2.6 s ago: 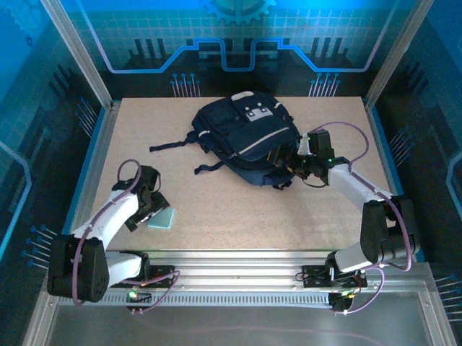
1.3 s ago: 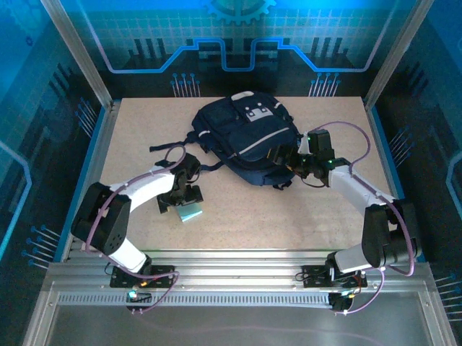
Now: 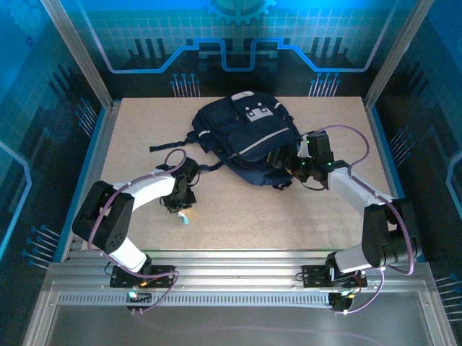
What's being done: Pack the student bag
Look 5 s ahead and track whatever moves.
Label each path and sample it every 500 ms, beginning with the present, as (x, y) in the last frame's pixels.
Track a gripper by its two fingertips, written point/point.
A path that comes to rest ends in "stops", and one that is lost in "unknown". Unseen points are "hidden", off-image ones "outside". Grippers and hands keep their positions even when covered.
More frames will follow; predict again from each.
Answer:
light blue sticky note pad: (183, 215) (200, 202) (210, 197) (209, 197) (211, 193) (219, 182) (224, 174) (224, 175) (225, 173) (242, 164) (282, 151)
robot's left gripper: (180, 209)/(184, 208) (202, 173)/(207, 171) (202, 174)/(219, 167) (197, 196)/(220, 191) (198, 197)/(216, 195) (210, 177)/(226, 172) (214, 173)/(230, 166) (213, 176)/(227, 166) (213, 175)/(230, 162) (204, 154)/(227, 145) (230, 131)/(254, 135)
robot's right gripper: (270, 159)/(287, 169) (266, 161)/(282, 170) (261, 162)/(277, 170) (261, 163)/(278, 171) (262, 164)/(279, 172) (246, 173)/(262, 176) (230, 184)/(245, 185) (219, 179)/(232, 181) (222, 173)/(225, 174) (234, 170)/(235, 170) (296, 148)/(297, 149)

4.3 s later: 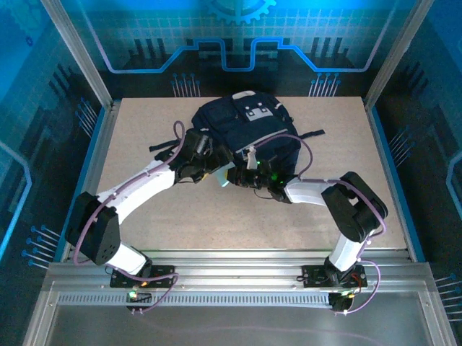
light blue sticky note pad: (226, 174) (266, 150) (308, 152) (324, 154) (301, 156) (280, 142) (266, 141) hidden hidden hidden hidden
robot's left gripper: (207, 171)/(227, 159) (215, 133)/(240, 132) (249, 134)/(270, 146) (255, 141)/(270, 156) (264, 145)/(264, 145) (265, 134)/(265, 134) (266, 126)/(266, 126) (266, 121)/(266, 121) (269, 124)/(269, 124) (270, 124)/(270, 124) (271, 129)/(273, 128)
robot's right gripper: (226, 174)/(227, 175) (265, 155)/(266, 155) (324, 152)/(325, 153) (328, 158)/(329, 160) (300, 158)/(301, 159) (275, 143)/(276, 144) (258, 134)/(259, 136) (266, 134)/(269, 140) (267, 131)/(274, 141) (278, 136)/(280, 138) (271, 138)/(275, 142)

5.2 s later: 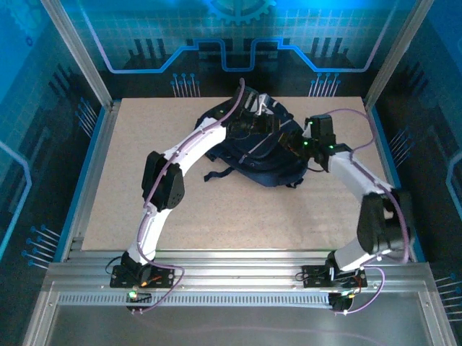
robot's left gripper: (269, 128)/(277, 127) (223, 137)/(238, 133) (207, 154)/(226, 146) (213, 159)/(225, 153) (217, 156)/(225, 152) (220, 147)/(222, 147) (204, 143)/(215, 136) (209, 153)/(220, 142) (220, 153)/(220, 153) (220, 150)/(220, 150) (218, 139)/(221, 137)
robot's right gripper: (282, 140)/(288, 145) (271, 166)/(284, 171) (239, 162)/(254, 167) (239, 159)/(251, 165) (249, 162)/(249, 162) (262, 168)/(262, 168) (265, 171)/(265, 171) (227, 163)/(227, 163) (234, 175)/(234, 175) (283, 165)/(283, 165) (275, 167)/(275, 167)

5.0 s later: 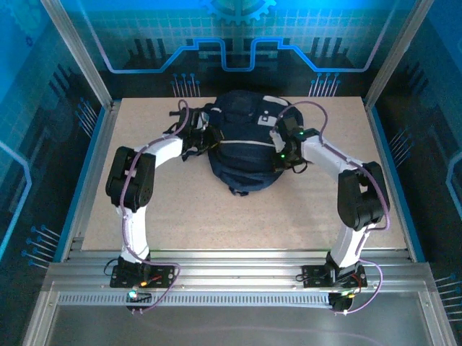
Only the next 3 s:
navy blue backpack: (252, 140) (240, 135) (242, 136) (247, 137) stops
robot's left gripper: (219, 139)/(221, 138) (189, 137)/(207, 125) (194, 166)/(209, 152) (202, 162)/(203, 161) (199, 163)/(208, 155) (157, 147)/(181, 139) (141, 169)/(166, 165)
robot's right gripper: (276, 167)/(276, 167) (228, 165)/(228, 165) (229, 172)/(229, 172) (252, 172)/(252, 172) (266, 160)/(274, 157) (295, 167)/(320, 164) (301, 168)/(326, 166)

